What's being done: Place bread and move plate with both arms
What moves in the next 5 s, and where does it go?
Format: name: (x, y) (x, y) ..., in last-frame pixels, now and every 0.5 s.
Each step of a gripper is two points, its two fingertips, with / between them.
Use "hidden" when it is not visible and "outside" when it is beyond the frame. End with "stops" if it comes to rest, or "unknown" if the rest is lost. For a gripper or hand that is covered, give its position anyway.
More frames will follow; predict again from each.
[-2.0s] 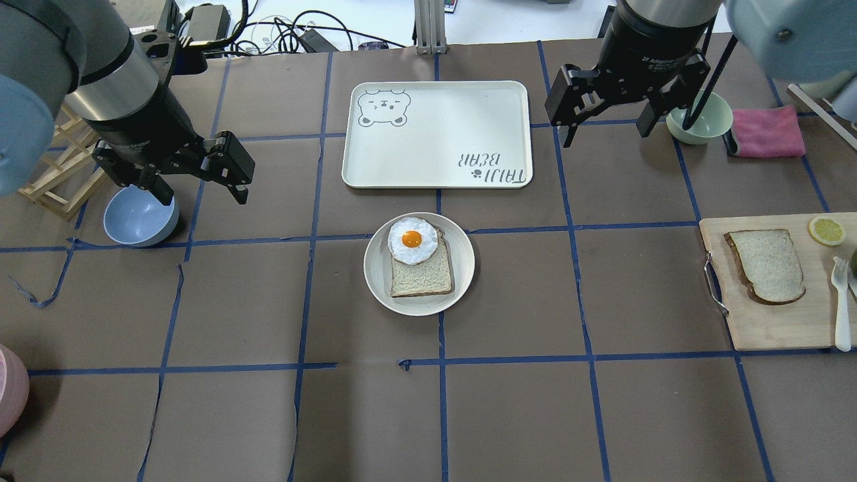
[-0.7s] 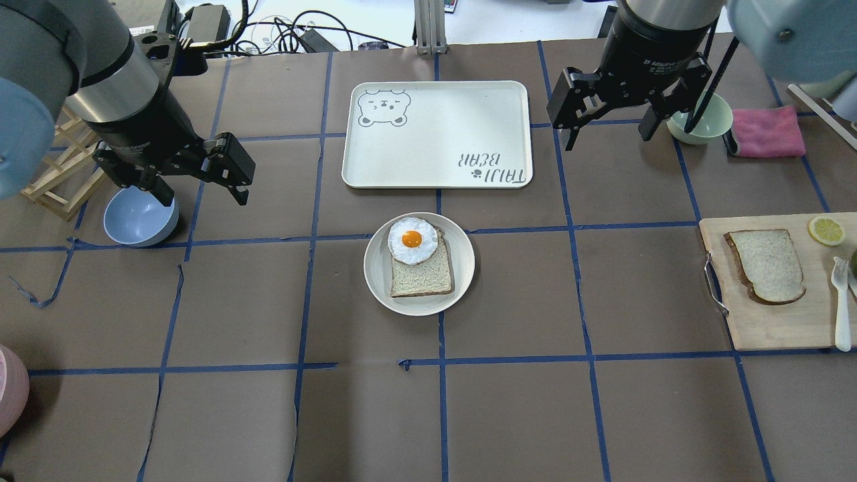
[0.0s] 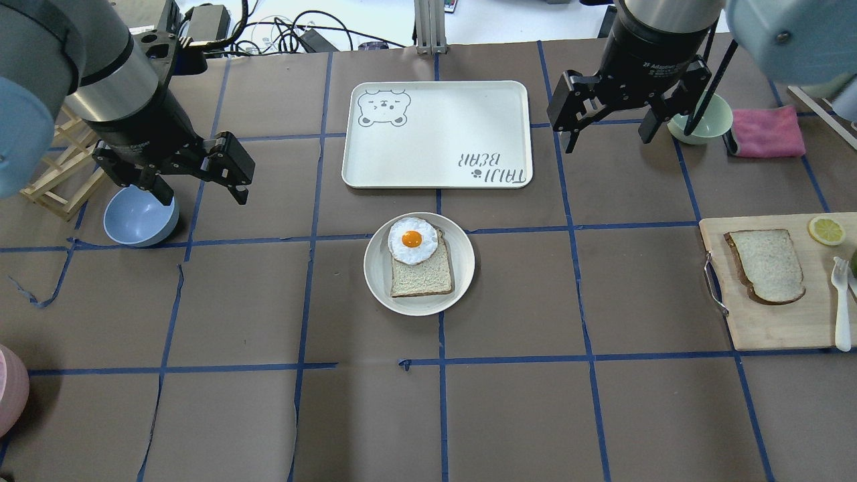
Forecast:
bread slice with dark crust: (766, 265) (766, 265) (766, 265) (766, 265) (766, 265) (768, 266) (771, 266) (780, 266) (785, 266) (789, 259) (667, 223)
robot's right gripper: (569, 146)/(640, 138) (568, 147)/(639, 138) (600, 149)/(671, 141) (695, 189)/(763, 180) (718, 227)/(775, 216) (722, 253)/(774, 243) (726, 260)/(774, 250) (744, 263)/(770, 258) (764, 257)/(770, 256) (777, 233)/(783, 232) (712, 180)/(718, 179)

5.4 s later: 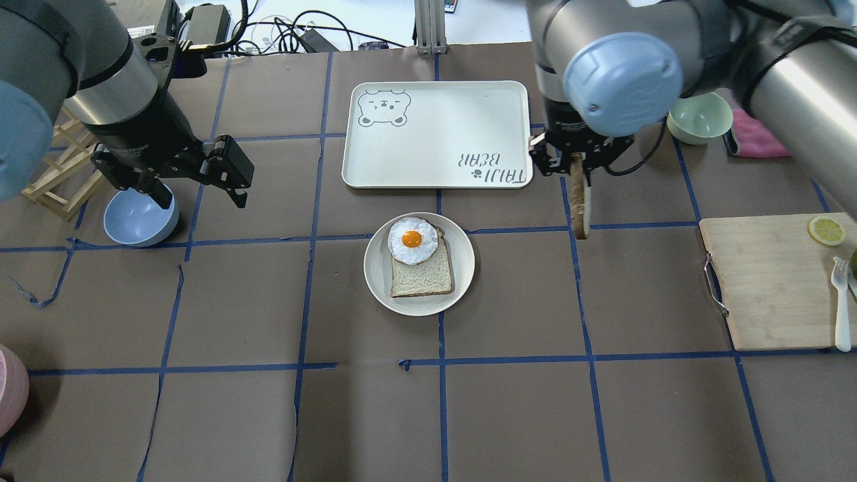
bread slice with dark crust: (580, 198) (494, 233) (437, 245) (437, 243) (433, 244) (430, 245) (424, 250) stops
robot's left gripper: (172, 204)/(241, 202) (172, 205)/(241, 203) (170, 205)/(239, 204) (169, 205)/(238, 204) (167, 208)/(236, 208) (166, 208)/(236, 208) (166, 208)/(236, 208) (166, 209)/(235, 209) (155, 209)/(225, 211) (217, 212)/(278, 204) (278, 221)/(332, 212)
robot's right gripper: (583, 182)/(589, 181) (466, 230)/(471, 230) (437, 230)/(442, 230) (437, 229)/(441, 229) (435, 232)/(441, 232) (410, 231)/(455, 230) (400, 207)/(452, 213) (470, 162)/(528, 163) (540, 139)/(604, 129) (552, 133)/(623, 121) (556, 138)/(627, 125)

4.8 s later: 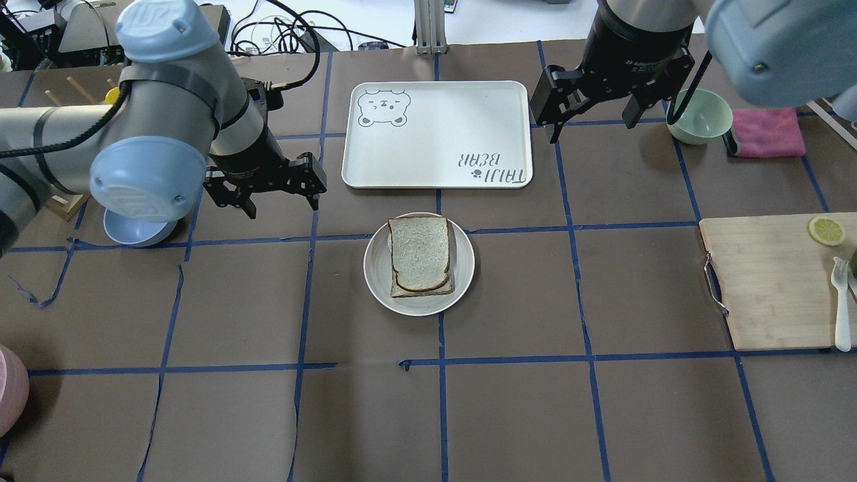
bread slice with dark crust: (420, 253) (420, 253) (420, 253) (420, 253) (420, 253) (419, 252) (418, 250) (421, 230) (426, 193) (431, 158) (435, 142)
round white plate: (419, 264) (419, 264) (419, 264) (419, 264) (419, 264) (418, 263) (416, 261) (419, 242) (423, 206) (426, 170) (430, 153)
square bread slice: (422, 264) (422, 264) (422, 264) (422, 264) (422, 264) (421, 263) (419, 261) (422, 241) (426, 205) (430, 170) (434, 153)
fried egg: hidden hidden hidden hidden hidden hidden hidden hidden (415, 183) (419, 147) (423, 131)
robot's left gripper: (253, 214)/(310, 205) (303, 232)/(354, 222) (326, 253)/(373, 248) (337, 261)/(372, 257) (349, 265)/(373, 263) (355, 266)/(375, 264) (365, 261)/(367, 261) (365, 240)/(367, 240) (367, 208)/(369, 208) (372, 163)/(374, 163) (382, 151)/(384, 151)
robot's right gripper: (553, 136)/(624, 123) (559, 143)/(631, 131) (562, 145)/(634, 132) (563, 144)/(635, 133) (565, 143)/(637, 132) (570, 140)/(643, 130) (582, 139)/(655, 130) (582, 137)/(656, 128) (580, 141)/(653, 133) (576, 143)/(649, 136) (569, 142)/(642, 136)

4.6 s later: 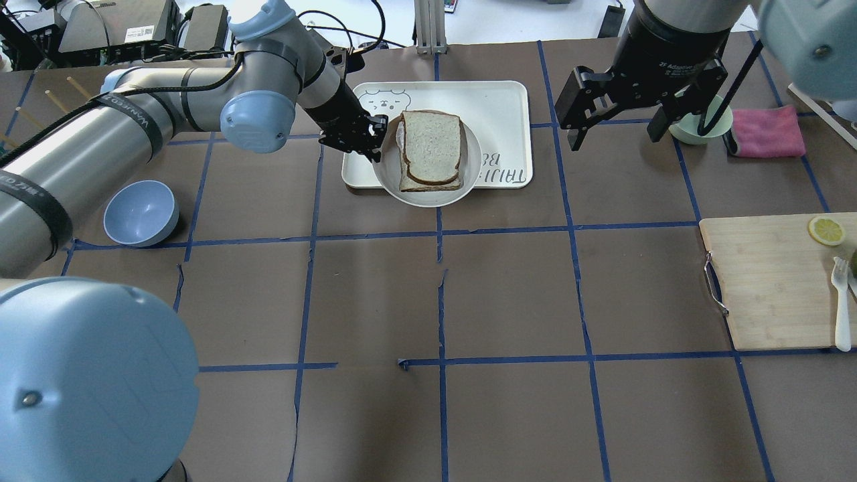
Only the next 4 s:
bread slice with dark crust: (433, 147) (436, 140) (439, 132) (443, 124) stops
round white plate: (427, 159) (431, 150) (436, 141) (440, 132) stops
square bread slice: (431, 159) (435, 150) (438, 141) (442, 132) stops
fried egg: (420, 137) (425, 129) (429, 122) (433, 115) stops
robot's left gripper: (375, 155)/(377, 154) (385, 151)/(386, 150) (389, 144)/(391, 143) (390, 132)/(393, 132) (373, 124)/(403, 117) (328, 104)/(373, 96) (259, 103)/(315, 94) (221, 144)/(285, 137) (176, 167)/(244, 161)
robot's right gripper: (573, 144)/(646, 137) (567, 142)/(640, 136) (567, 135)/(639, 131) (570, 133)/(642, 129) (571, 135)/(644, 130) (566, 137)/(638, 133) (566, 138)/(638, 134) (566, 138)/(638, 133) (566, 117)/(639, 113)

